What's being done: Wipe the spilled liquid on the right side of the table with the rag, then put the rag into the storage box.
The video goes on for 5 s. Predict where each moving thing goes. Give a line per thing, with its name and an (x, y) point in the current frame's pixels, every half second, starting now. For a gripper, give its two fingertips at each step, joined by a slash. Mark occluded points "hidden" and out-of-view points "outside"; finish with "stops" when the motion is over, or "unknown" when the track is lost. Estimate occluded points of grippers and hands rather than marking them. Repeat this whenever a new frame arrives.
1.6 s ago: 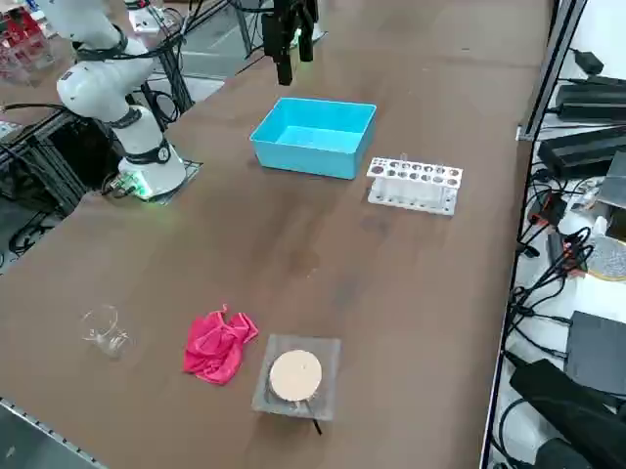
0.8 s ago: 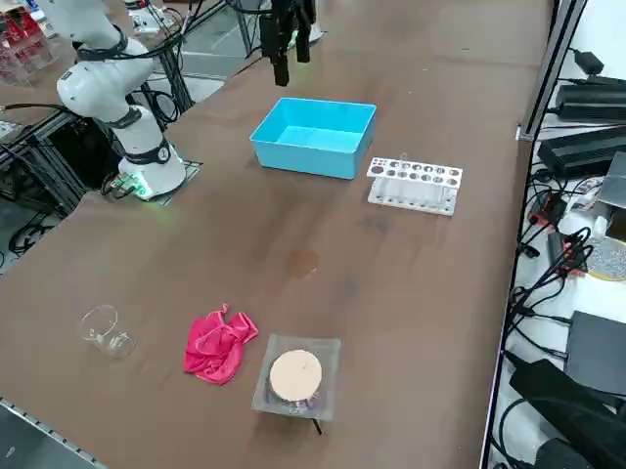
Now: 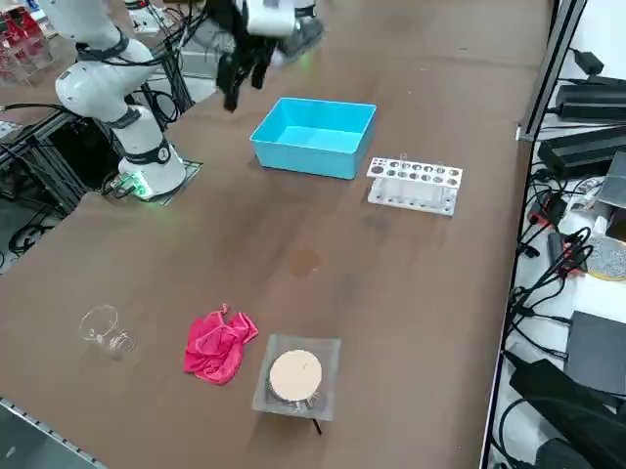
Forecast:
pink rag: (218, 346) (218, 346) (218, 346) (218, 346) (218, 346) (218, 346) (218, 346) (218, 347) (219, 345) (222, 339) (225, 332)
gripper: (229, 113)/(256, 91) (238, 216)/(265, 195) (232, 291)/(247, 259) (203, 343)/(206, 305) (199, 355)/(197, 321) (205, 353)/(196, 323) (203, 358)/(192, 333) (204, 359)/(197, 343) (202, 353)/(201, 352) (200, 344)/(200, 343) (218, 284)/(218, 283)

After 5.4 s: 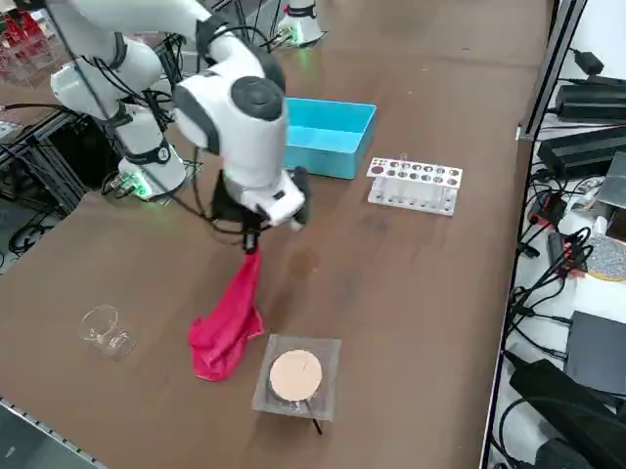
pink rag: (227, 327) (271, 276) (292, 250) (305, 232) (306, 236) (302, 246) (281, 279) (251, 313) (232, 339) (228, 356) (230, 360)
gripper: (250, 248)/(250, 248) (302, 205)/(303, 205) (332, 169)/(332, 168) (335, 155)/(335, 155) (305, 194)/(305, 194) (278, 253)/(278, 252) (238, 318)/(238, 317) (178, 370)/(179, 369) (153, 393)/(153, 393) (138, 386)/(138, 385) (213, 321)/(214, 320)

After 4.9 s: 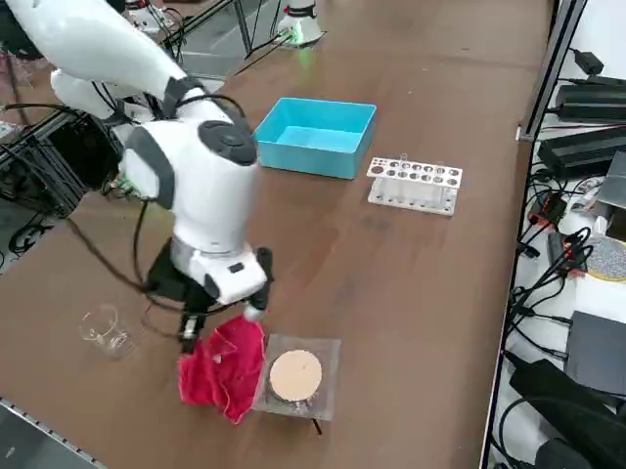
pink rag: (224, 368) (247, 336) (270, 303) (291, 279) (302, 261) (309, 245) (317, 228) (324, 205) (327, 191) (326, 195) (322, 213)
gripper: (193, 342)/(193, 341) (253, 275)/(253, 274) (300, 233)/(300, 233) (332, 204)/(332, 204) (346, 182)/(346, 182) (345, 165)/(345, 165) (328, 148)/(328, 147) (324, 123)/(324, 122) (322, 107)/(322, 106) (305, 138)/(305, 137) (298, 195)/(298, 194)

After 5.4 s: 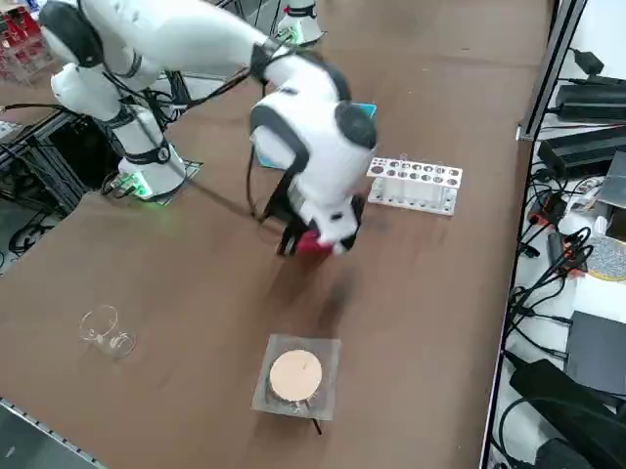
pink rag: (319, 227) (302, 267) (291, 280) (291, 261) (303, 209) (303, 155) (303, 101) (305, 68) (314, 99) (324, 130) (330, 144)
gripper: (282, 251)/(282, 250) (236, 311)/(237, 310) (216, 312)/(217, 311) (264, 231)/(265, 230) (281, 130)/(282, 129) (252, 63)/(253, 62) outside outside outside (310, 18)/(318, 7) (307, 24)/(323, 3)

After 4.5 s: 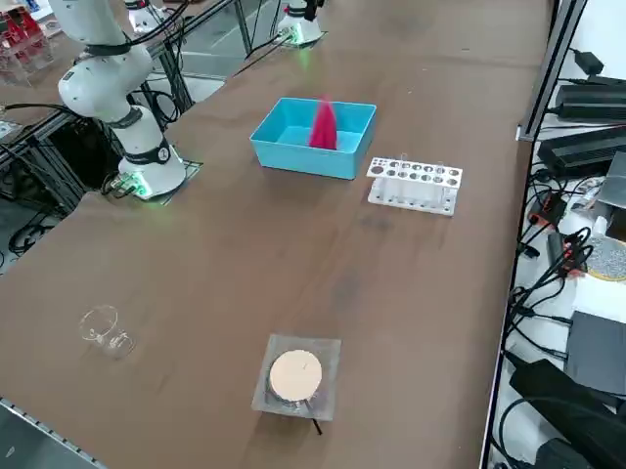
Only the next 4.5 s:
pink rag: (324, 130) (330, 144) stops
gripper: (310, 18)/(318, 7) (307, 24)/(323, 3) (305, 46)/(327, 27) (302, 66)/(326, 47) (292, 95)/(313, 70) (305, 97)/(323, 74) (277, 96)/(299, 73) (275, 97)/(296, 74) (274, 97)/(296, 73) (282, 91)/(301, 68)

